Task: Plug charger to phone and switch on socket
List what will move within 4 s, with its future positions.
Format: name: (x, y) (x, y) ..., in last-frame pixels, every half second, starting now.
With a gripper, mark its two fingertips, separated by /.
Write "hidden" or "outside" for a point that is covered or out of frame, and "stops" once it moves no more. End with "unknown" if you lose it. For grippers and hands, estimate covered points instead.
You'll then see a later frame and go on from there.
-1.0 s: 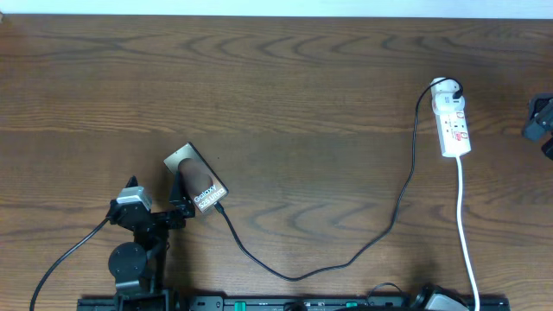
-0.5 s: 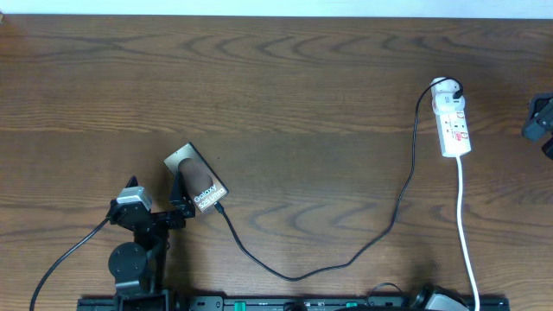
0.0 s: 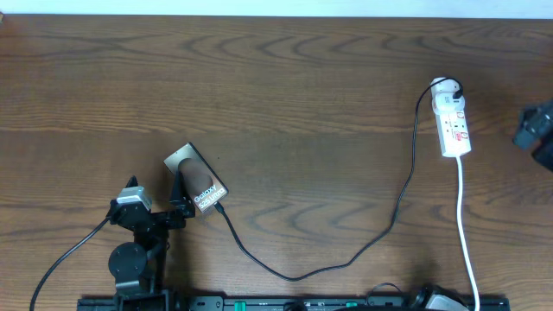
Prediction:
robot's right gripper: (526, 108)/outside (442, 112)/(489, 120) (406, 164)/(449, 164) (421, 170)/(463, 183) stops

